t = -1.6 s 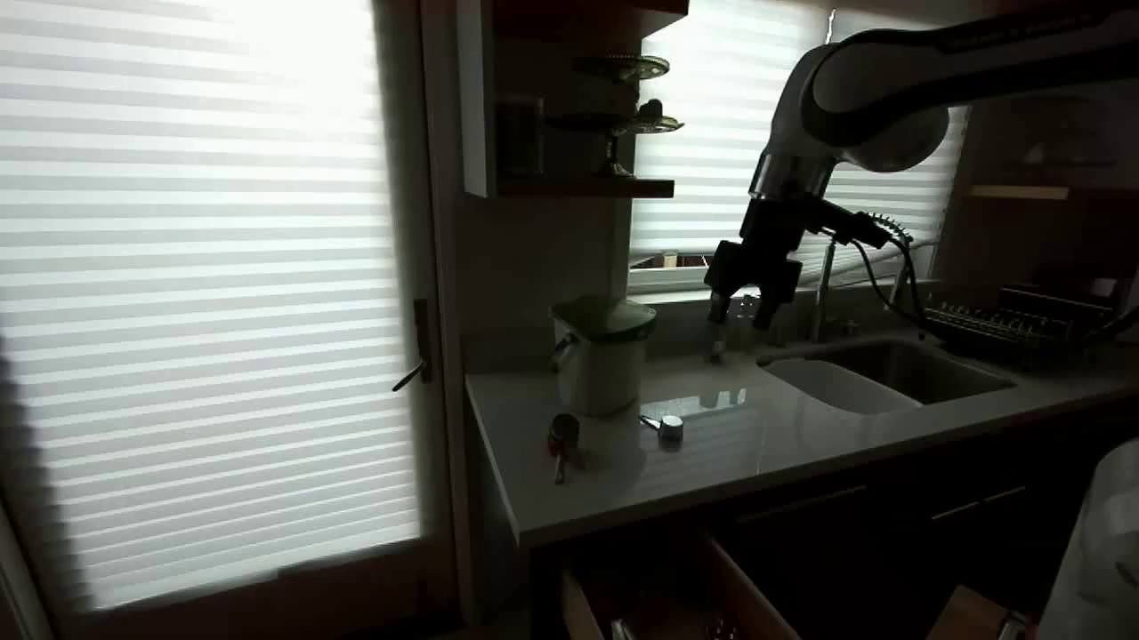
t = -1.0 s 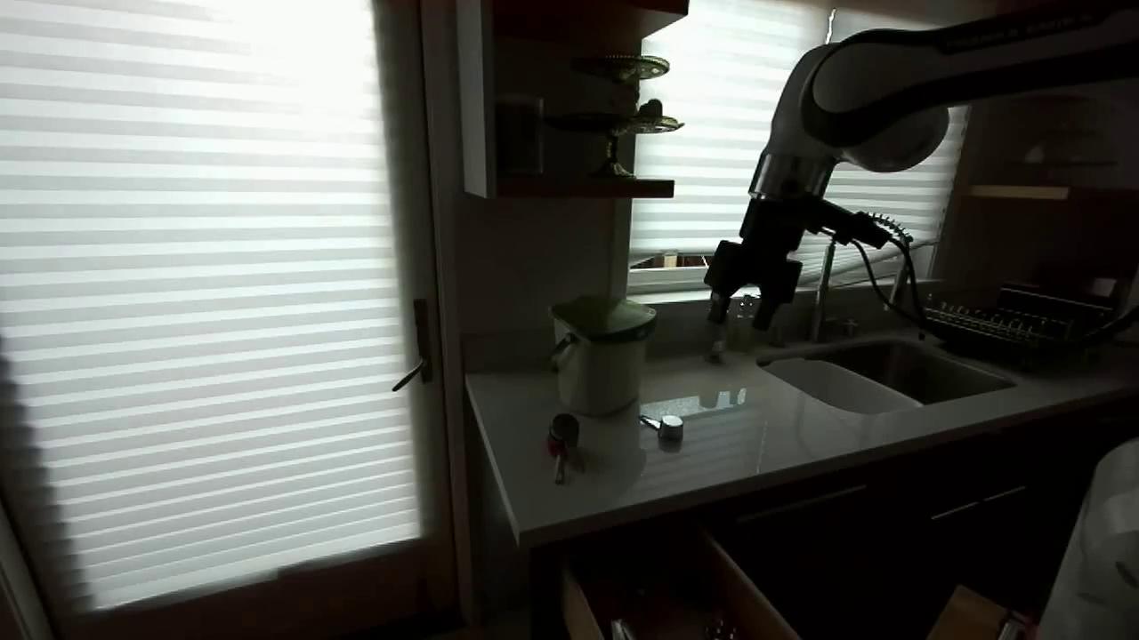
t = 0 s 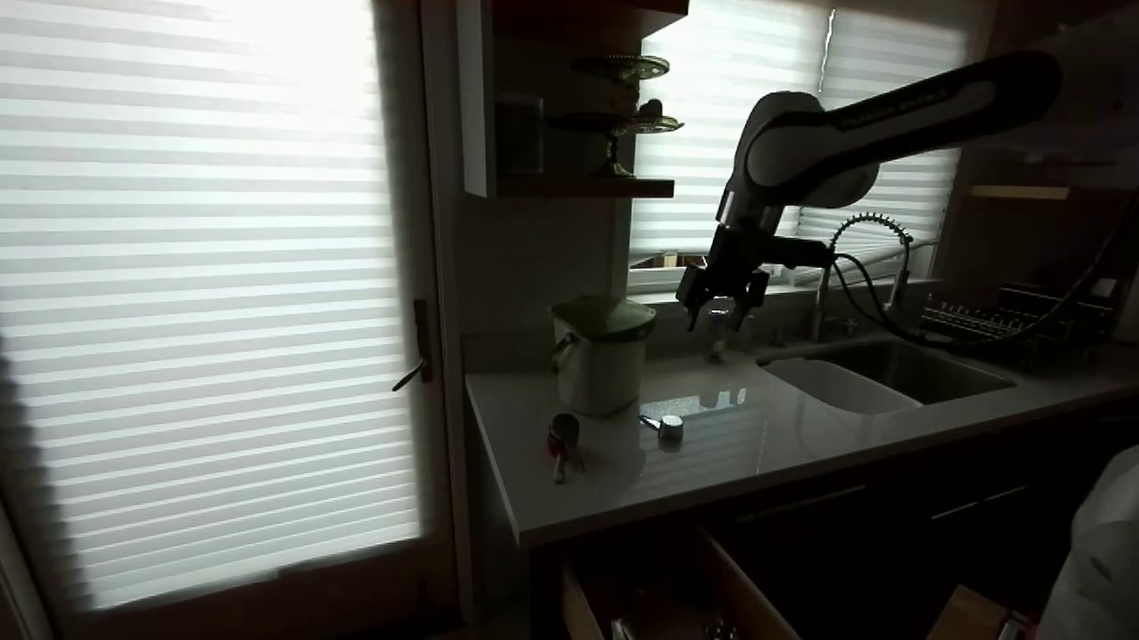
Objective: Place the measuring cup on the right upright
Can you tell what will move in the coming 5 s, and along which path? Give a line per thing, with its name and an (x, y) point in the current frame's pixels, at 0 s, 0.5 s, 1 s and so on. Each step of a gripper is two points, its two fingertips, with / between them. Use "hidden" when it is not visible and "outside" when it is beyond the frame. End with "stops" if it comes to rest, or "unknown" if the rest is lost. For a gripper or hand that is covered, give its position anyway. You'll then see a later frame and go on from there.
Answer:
gripper: (732, 329)/(690, 330) (709, 366)/(670, 374) (703, 396)/(666, 406) (702, 403)/(665, 412) (702, 404)/(665, 413) (696, 410)/(661, 419) (692, 414)/(658, 424) (689, 416)/(656, 425) (682, 420)/(659, 426) (678, 420)/(659, 424) (678, 415)/(660, 414)

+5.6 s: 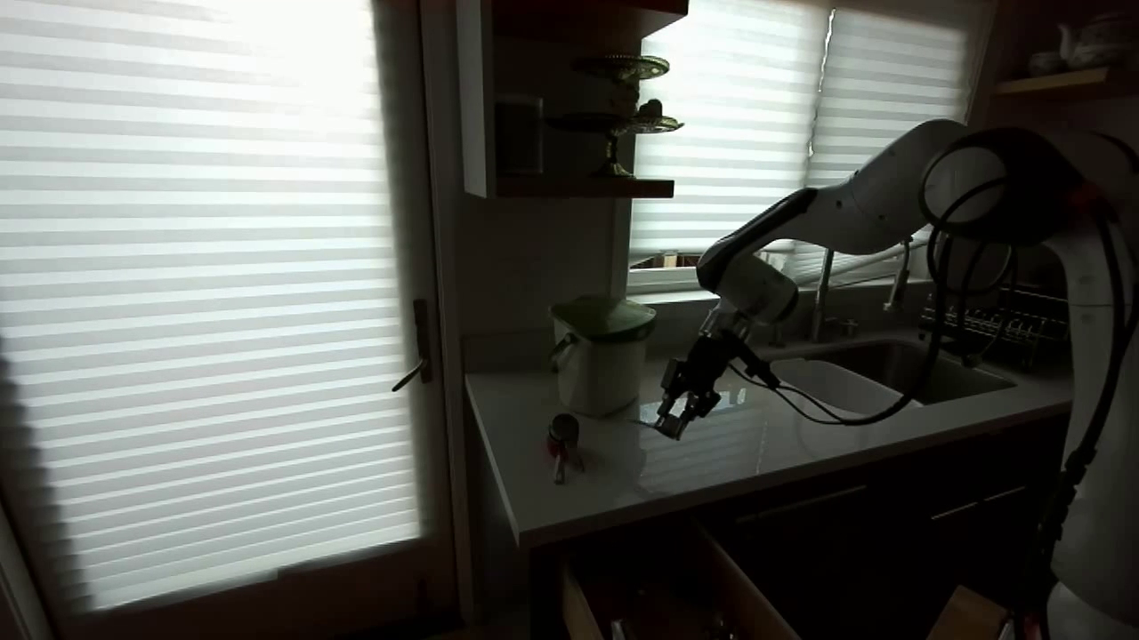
silver measuring cup: (666, 425) (647, 437) (637, 441) stops
gripper: (679, 430)/(664, 419) (661, 448)/(646, 432) (652, 451)/(638, 433) (651, 458)/(637, 441) (653, 455)/(635, 436) (656, 454)/(634, 430) (668, 440)/(640, 419) (680, 408)/(649, 403) (681, 403)/(649, 414) (682, 407)/(650, 420) (680, 423)/(646, 439)

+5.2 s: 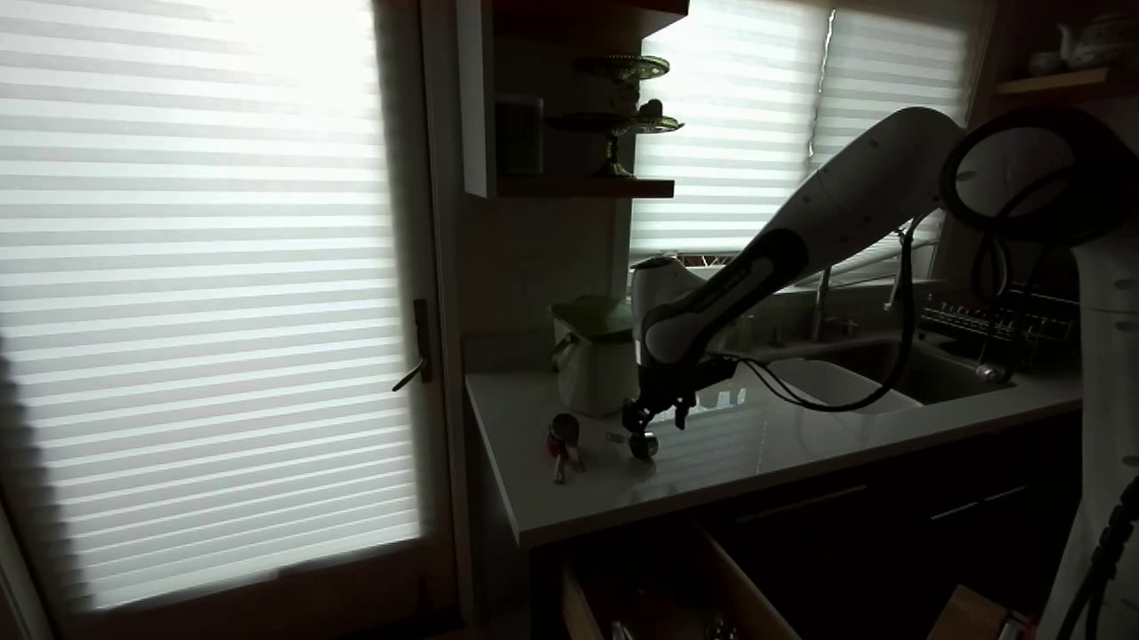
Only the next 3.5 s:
gripper: (679, 427)/(643, 444) (675, 423)/(639, 441) (675, 420)/(640, 440) (680, 407)/(645, 427) (680, 408)/(645, 427) (674, 397)/(639, 413) (693, 372)/(653, 386) (718, 361)/(673, 372)

